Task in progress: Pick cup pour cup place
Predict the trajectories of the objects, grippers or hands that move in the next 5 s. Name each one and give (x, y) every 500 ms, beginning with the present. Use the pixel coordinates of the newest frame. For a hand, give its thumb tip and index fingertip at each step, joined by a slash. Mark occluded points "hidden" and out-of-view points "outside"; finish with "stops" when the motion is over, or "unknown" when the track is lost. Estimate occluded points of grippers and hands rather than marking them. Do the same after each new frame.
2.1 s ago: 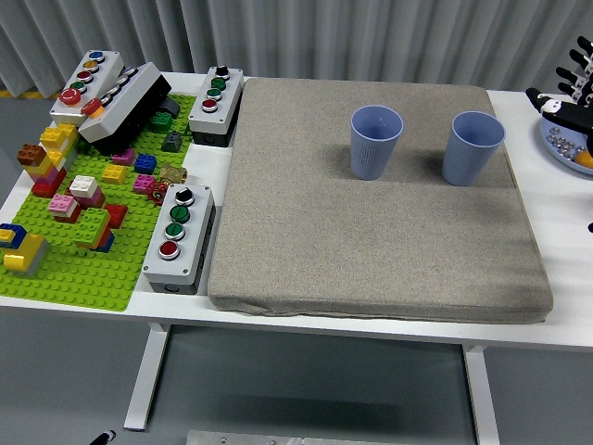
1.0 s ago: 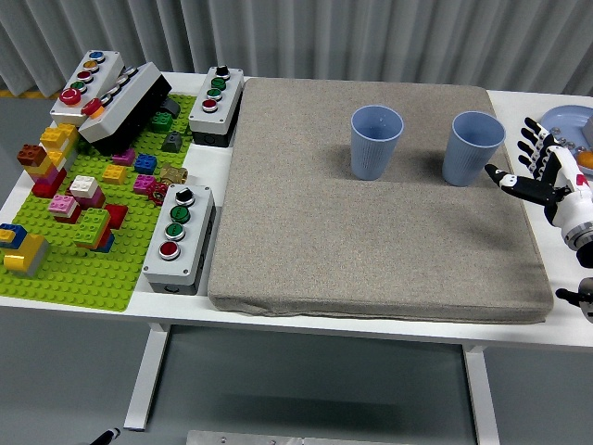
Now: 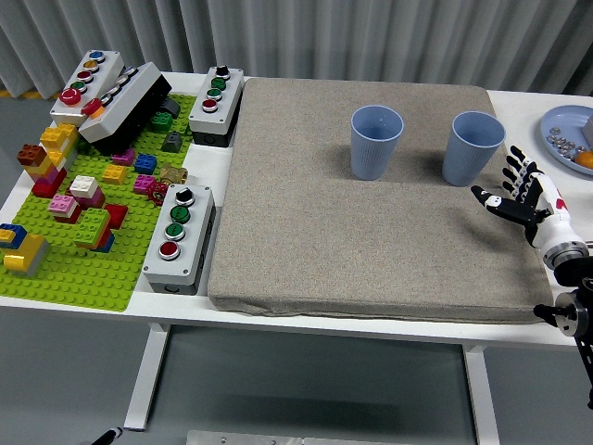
right robot hand: (473, 188)/(512, 147) (468, 186)/(506, 146) (465, 184)/(502, 146) (460, 180)/(498, 144) (455, 173)/(495, 139) (456, 163)/(494, 128) (459, 156)/(496, 118) (455, 159)/(491, 125) (455, 159)/(489, 125) (451, 158)/(485, 127) (452, 157)/(485, 127)
left robot hand: (120, 430)/(120, 443) (120, 427)/(120, 443) (120, 425)/(122, 443) (120, 425)/(122, 443) (120, 424)/(122, 443) (121, 418)/(123, 439) (122, 413)/(124, 433) (124, 414)/(125, 434) stops

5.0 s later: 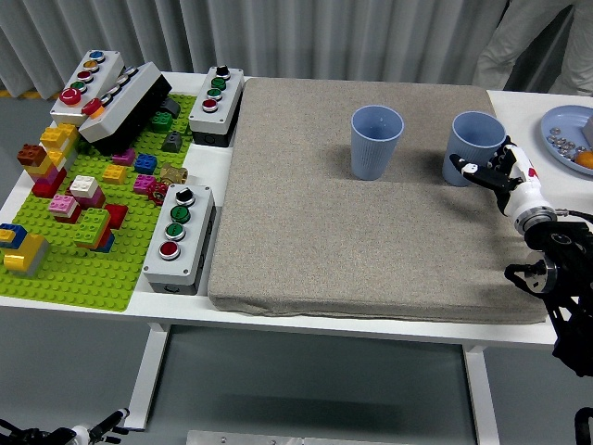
blue plastic cup: (473, 148) (472, 148) (470, 148) (467, 147) (462, 143) (460, 121) (447, 103) (433, 99) (429, 98) stops
right robot hand: (452, 157)/(485, 127) (452, 151)/(483, 123) (450, 151)/(480, 124) (447, 152)/(476, 124) (442, 149)/(473, 119) (437, 132)/(469, 96) (427, 121)/(456, 75) (416, 123)/(439, 70) (414, 126)/(429, 68) (412, 128)/(423, 69) (415, 126)/(422, 67)

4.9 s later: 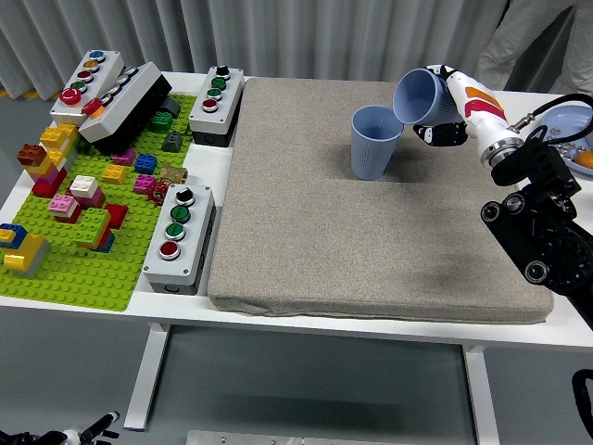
right robot hand: (415, 127)/(423, 68) (416, 124)/(422, 65) (413, 122)/(417, 62) (411, 124)/(411, 64) (409, 123)/(406, 64) (409, 122)/(403, 64) stops

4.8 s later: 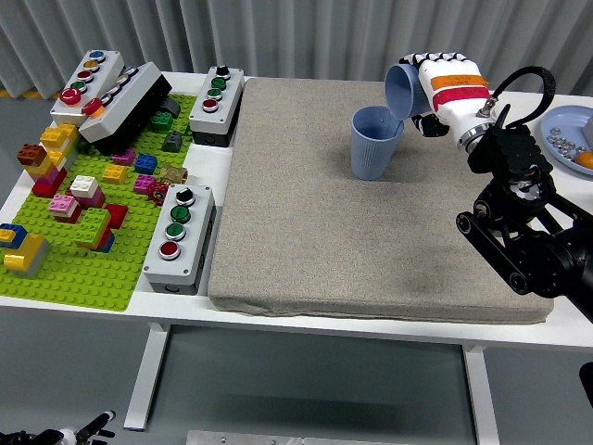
blue plastic cup: (419, 89) (418, 92) (427, 88) (451, 75) (463, 100) (464, 130) (457, 149) (449, 154) (443, 155) stops
right robot hand: (413, 117)/(400, 61) (412, 120)/(400, 64) (414, 116)/(424, 58) (430, 89)/(461, 48) (442, 106)/(477, 76) (444, 132)/(479, 108) (437, 153)/(471, 127) (428, 162)/(461, 131) (423, 163)/(456, 129) (423, 162)/(457, 128) (431, 170)/(466, 135)

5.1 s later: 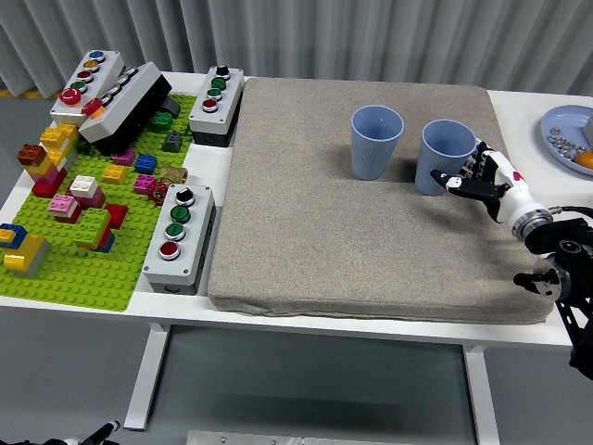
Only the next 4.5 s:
right robot hand: (433, 172)/(468, 136) (463, 175)/(490, 131) (493, 146)/(524, 97) outside (591, 79)/(586, 35) (591, 72)/(587, 29) (585, 71)/(576, 18) (579, 72)/(568, 11) (583, 70)/(573, 9) (591, 63)/(584, 5)

